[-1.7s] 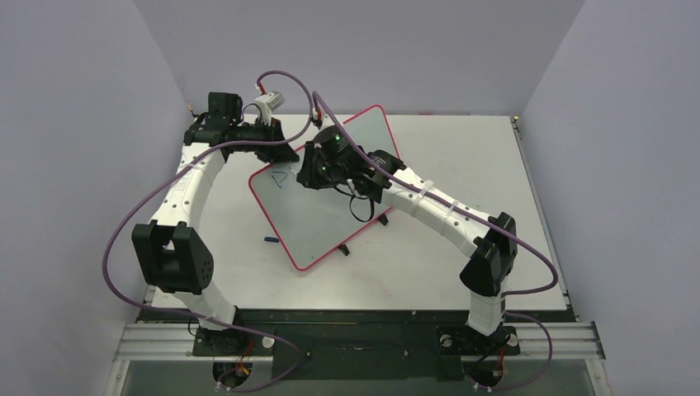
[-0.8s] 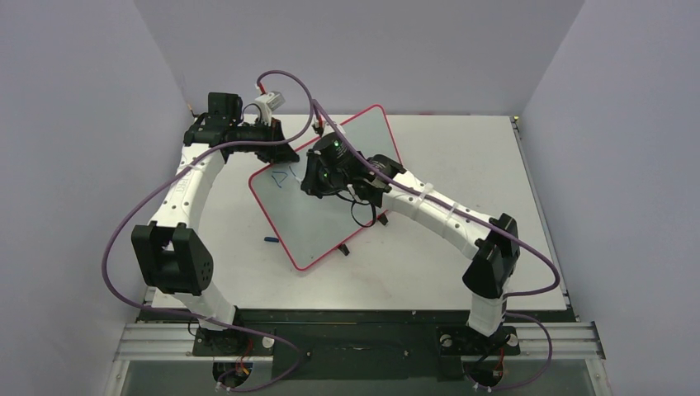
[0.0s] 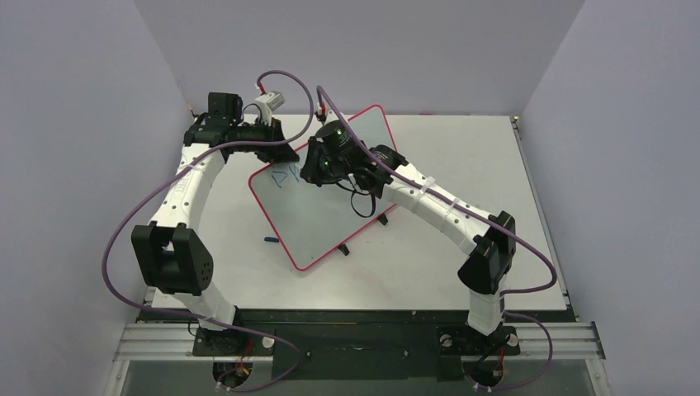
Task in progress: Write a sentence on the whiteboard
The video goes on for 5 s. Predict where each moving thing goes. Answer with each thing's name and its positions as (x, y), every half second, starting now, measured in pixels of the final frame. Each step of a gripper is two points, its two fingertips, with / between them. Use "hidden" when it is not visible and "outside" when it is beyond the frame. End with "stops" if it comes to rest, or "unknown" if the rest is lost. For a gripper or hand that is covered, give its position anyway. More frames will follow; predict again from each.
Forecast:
white marker pen: (303, 175) (317, 177) (320, 175) (313, 172) (310, 173) (315, 170) (313, 174) (312, 179) (312, 182) (317, 172) (323, 162)
robot's right gripper: (303, 175)/(306, 174) (316, 181)/(319, 181) (322, 179)/(325, 179) (310, 173)/(313, 173) (310, 174)/(313, 174) (314, 172)/(318, 172) (309, 167)/(312, 167) (307, 176)/(311, 176) (312, 183)/(315, 183) (319, 176)/(323, 176) (325, 157)/(329, 157)

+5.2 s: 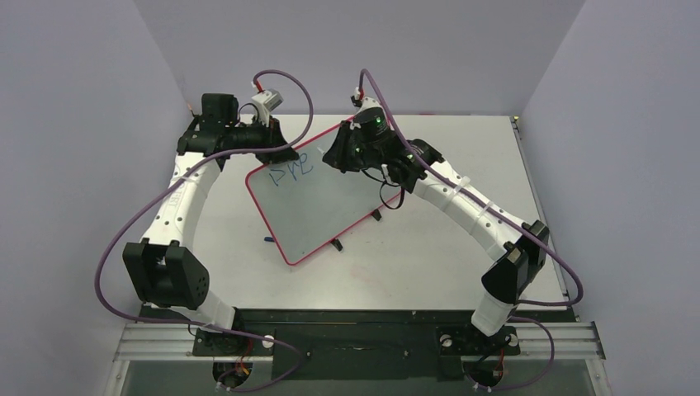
white marker pen: (326, 158) (321, 155) (319, 157) (317, 173) (319, 172) (319, 158) (319, 162) (326, 175) (331, 161) (328, 157) (326, 158)
robot's right gripper: (324, 160)/(328, 160) (321, 157)/(324, 158) (317, 160)/(321, 160) (315, 174)/(318, 175) (320, 175)/(324, 175) (318, 159)/(322, 159) (319, 164)/(323, 165) (326, 177)/(330, 177) (330, 163)/(334, 163) (327, 156)/(330, 156) (326, 166)/(330, 166)

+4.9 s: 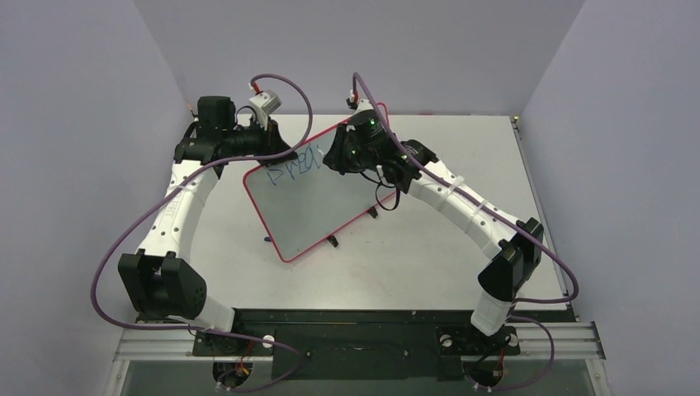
white marker pen: (326, 159) (324, 156) (323, 154) (329, 159) (335, 165) (335, 163) (335, 153) (340, 153) (351, 157) (366, 158) (378, 159)
robot's right gripper: (325, 161)/(329, 161) (328, 173)/(332, 173) (322, 154)/(325, 154) (329, 155)/(332, 155) (334, 167)/(338, 167) (334, 164)/(337, 164) (335, 154)/(339, 154) (340, 158)/(343, 159) (345, 166)/(349, 166) (366, 158)/(370, 159) (376, 161)/(379, 161)

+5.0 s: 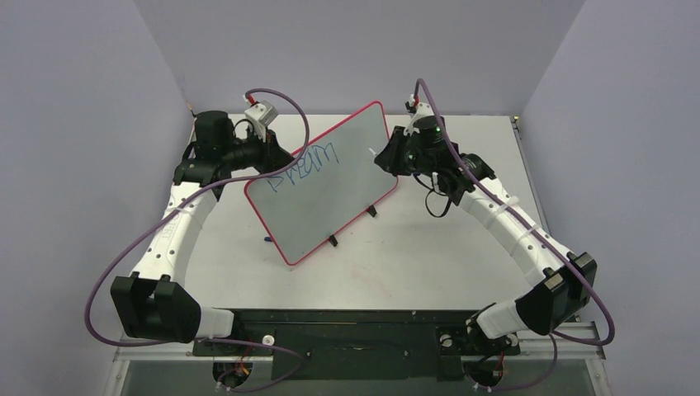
white marker pen: (378, 159) (369, 146) (332, 180) (307, 203) (292, 214) (284, 223) (286, 231) (287, 232) (286, 219) (291, 223) (294, 225)
robot's right gripper: (377, 160)/(380, 160) (368, 147)/(371, 148) (331, 183)/(335, 182) (299, 215)/(302, 213) (286, 224)/(289, 223) (282, 224)/(285, 222) (287, 237)/(291, 236) (284, 230)/(287, 229) (285, 219)/(288, 218) (293, 230)/(297, 229) (295, 221)/(298, 221)

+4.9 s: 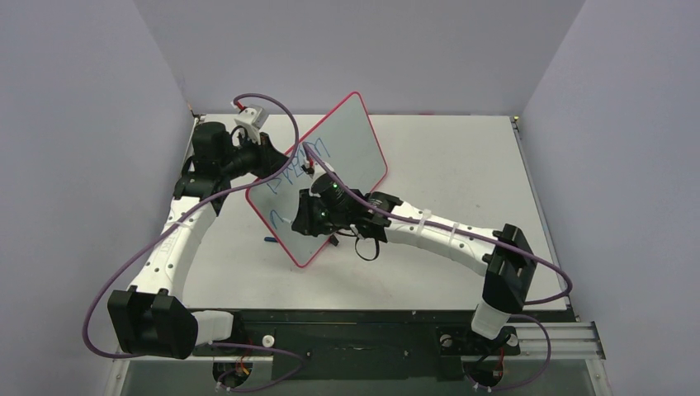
white marker pen: (294, 226) (294, 222) (293, 218) (296, 213) (292, 212) (295, 226) (301, 220) (303, 211) (302, 210) (304, 207) (302, 201)
robot's right gripper: (294, 227)/(298, 226) (295, 218)/(299, 218) (293, 219)/(296, 218) (297, 215)/(300, 214) (290, 213)/(294, 213) (295, 229)/(298, 228) (304, 218)/(307, 218) (302, 213)/(306, 213) (302, 212)/(305, 212) (304, 208)/(307, 208) (300, 199)/(304, 199)

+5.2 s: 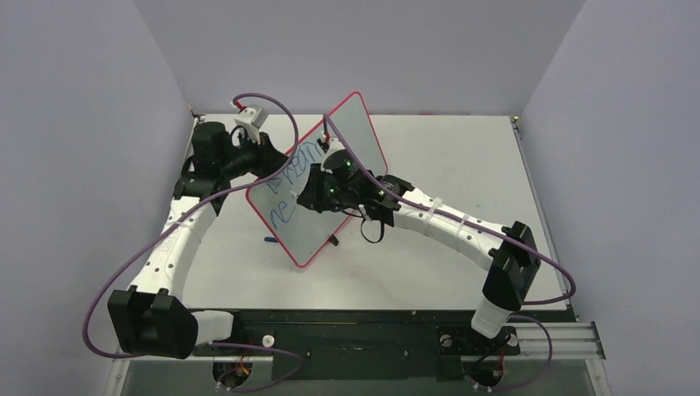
white marker pen: (300, 199) (303, 221) (313, 213) (312, 200) (309, 199) (312, 198) (314, 197) (312, 204) (314, 216) (313, 193) (309, 186)
robot's right gripper: (298, 202)/(302, 202) (302, 221)/(306, 221) (312, 215)/(315, 215) (310, 203)/(313, 203) (311, 198)/(314, 198) (314, 197)/(317, 197) (313, 199)/(316, 199) (307, 205)/(310, 205) (313, 218)/(317, 217) (312, 194)/(315, 194) (307, 187)/(310, 187)

